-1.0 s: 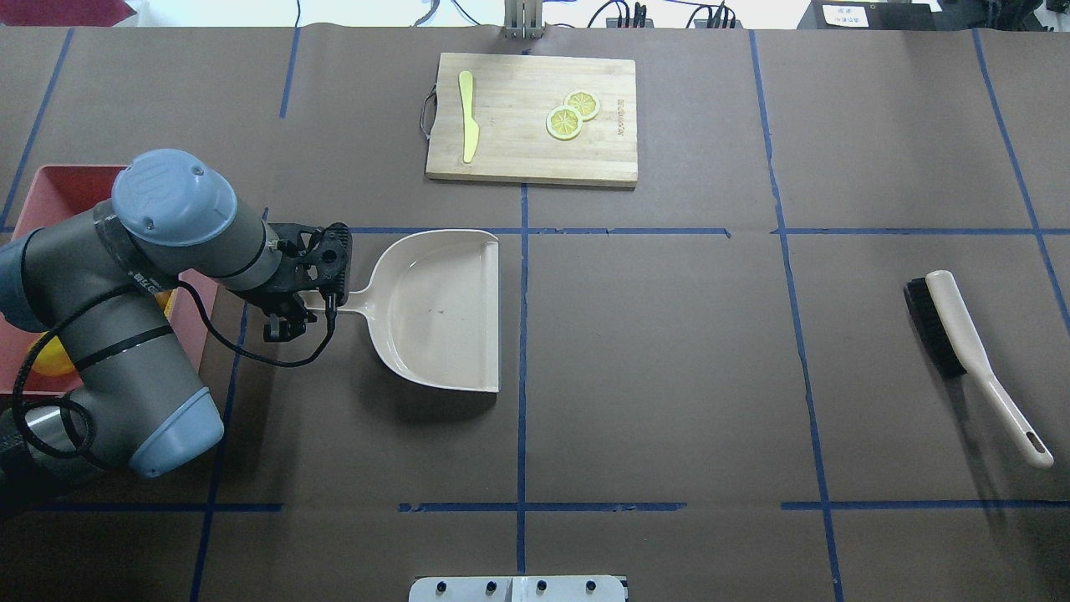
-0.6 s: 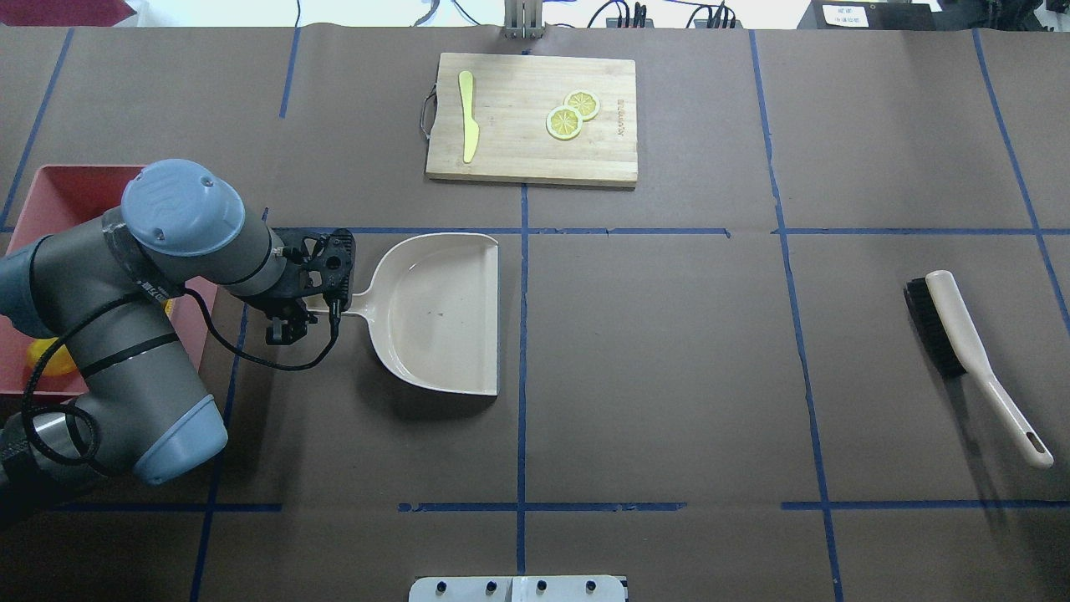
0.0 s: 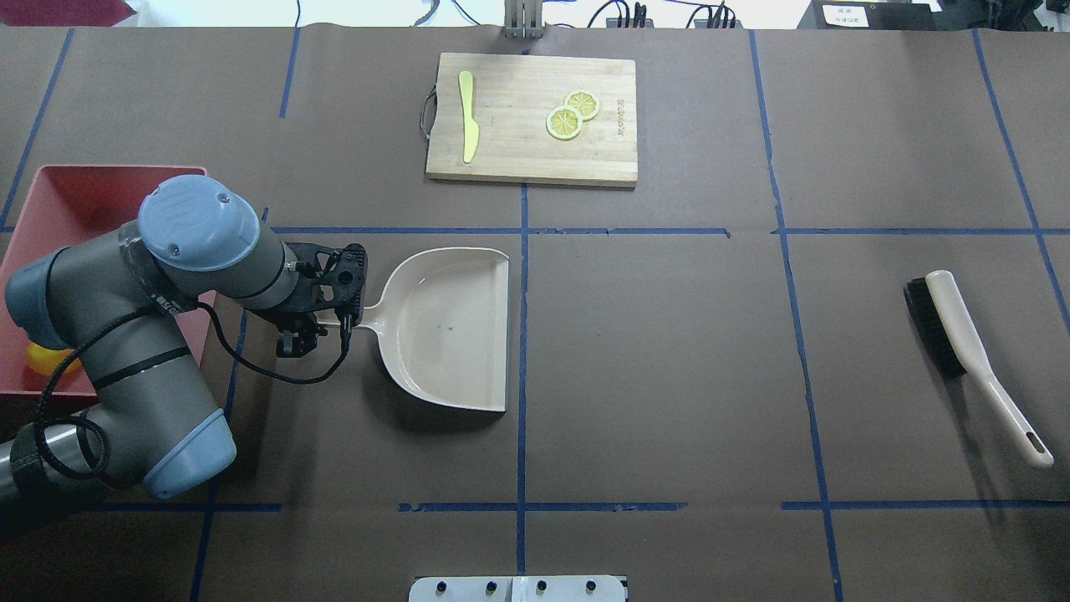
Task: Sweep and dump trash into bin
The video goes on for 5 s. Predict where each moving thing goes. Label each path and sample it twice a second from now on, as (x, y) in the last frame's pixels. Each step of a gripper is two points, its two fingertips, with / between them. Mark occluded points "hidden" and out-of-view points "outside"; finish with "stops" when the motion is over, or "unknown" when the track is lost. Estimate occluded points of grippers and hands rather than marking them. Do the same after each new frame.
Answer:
robot's left gripper: (322, 310)/(320, 332) (322, 301)/(317, 347) (272, 272)/(269, 336) (243, 242)/(252, 310) (163, 193)/(204, 251) outside/(1, 219) outside outside outside outside outside

